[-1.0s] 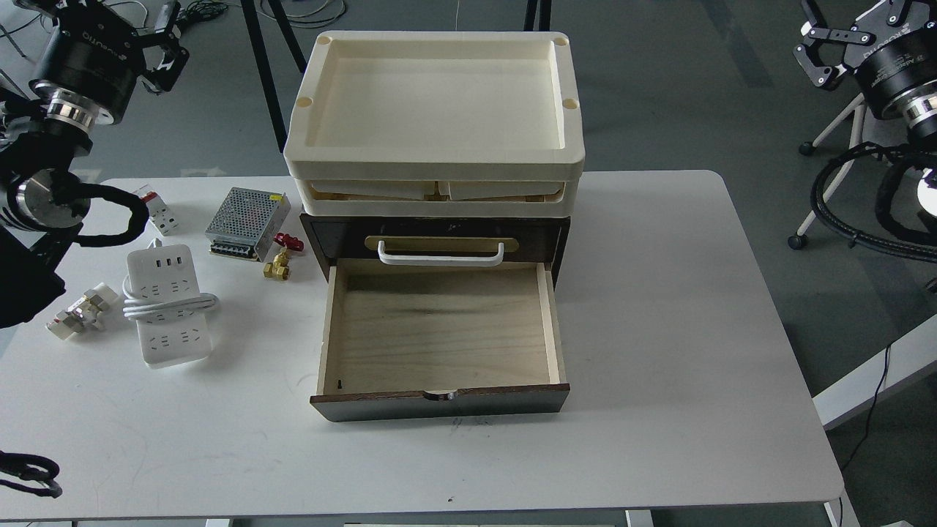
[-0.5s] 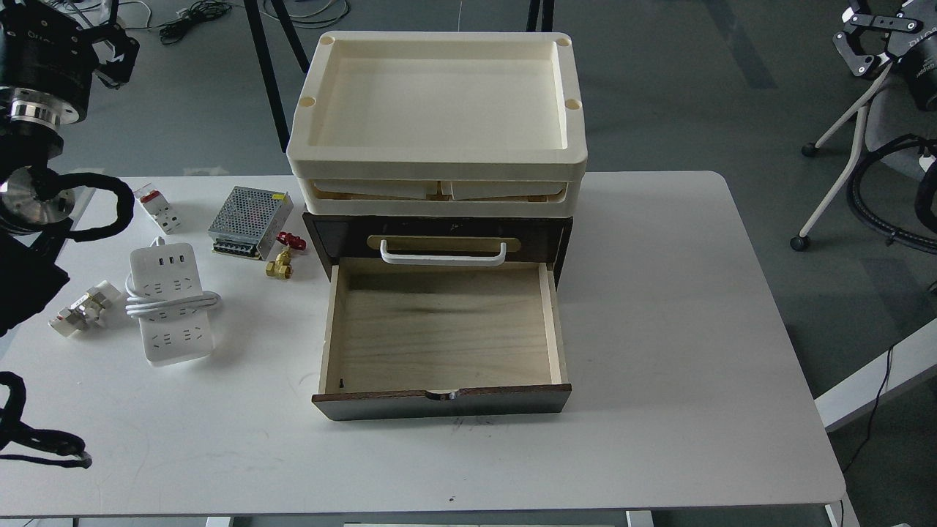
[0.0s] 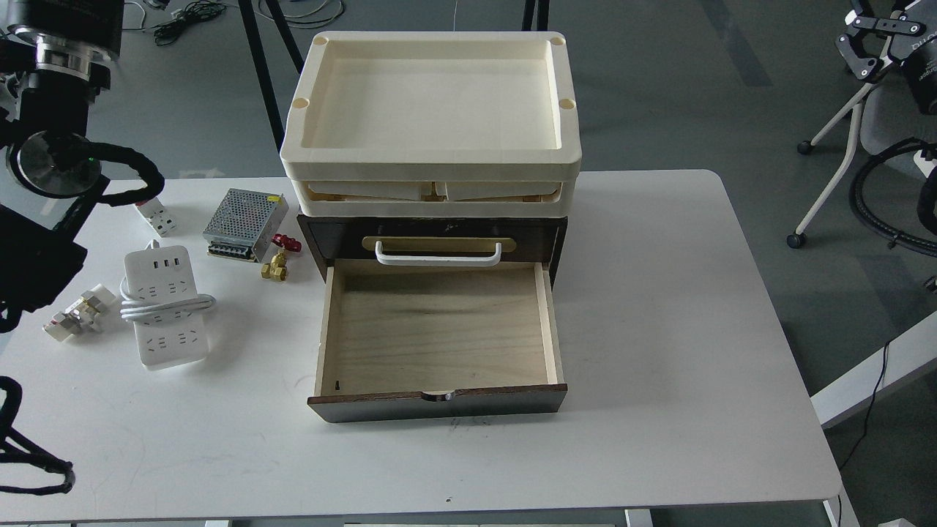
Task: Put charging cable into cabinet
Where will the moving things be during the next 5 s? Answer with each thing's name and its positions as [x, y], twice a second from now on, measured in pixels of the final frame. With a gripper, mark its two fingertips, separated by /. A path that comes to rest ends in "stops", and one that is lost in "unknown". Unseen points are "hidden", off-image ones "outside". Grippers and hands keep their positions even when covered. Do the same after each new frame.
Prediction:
white power strip with wrapped cable: [167, 303] [167, 303] [167, 303] [167, 303] [167, 303] [167, 303] [167, 303] [174, 305] [140, 276] [157, 303] [303, 314]
robot's left gripper: outside [227, 92]/[209, 105] [175, 301]/[127, 264] [217, 300]/[175, 274] [205, 304]/[165, 276] [195, 309]/[169, 290] [191, 303]/[180, 294] [188, 285]/[188, 285] [133, 248]/[133, 248] [146, 257]/[146, 257] [292, 267]/[292, 267]
robot's right gripper: outside outside/[876, 10] outside/[891, 26] outside/[911, 40] outside/[914, 46] outside/[911, 57] outside/[911, 69] outside/[910, 73] outside/[913, 73] outside/[914, 78] outside/[924, 89]

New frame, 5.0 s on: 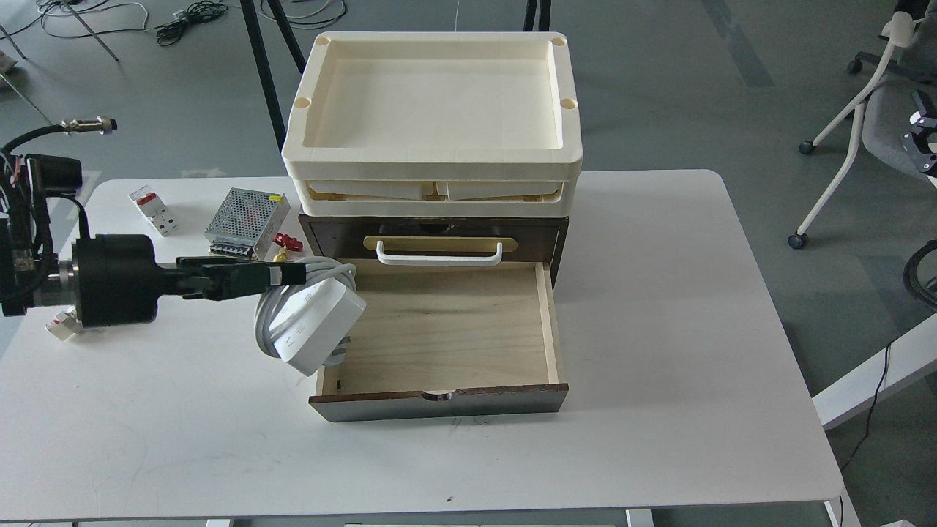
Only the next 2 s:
white power strip with wrapped cable: [309, 315] [400, 303] [396, 321] [412, 324] [452, 341]
robot's left gripper: [298, 268]/[298, 268] [397, 254]/[397, 254] [384, 284]/[384, 284] [391, 279]/[376, 291] [385, 266]/[369, 287]
robot's right gripper: outside/[924, 90] outside/[921, 102] outside/[924, 110] stops

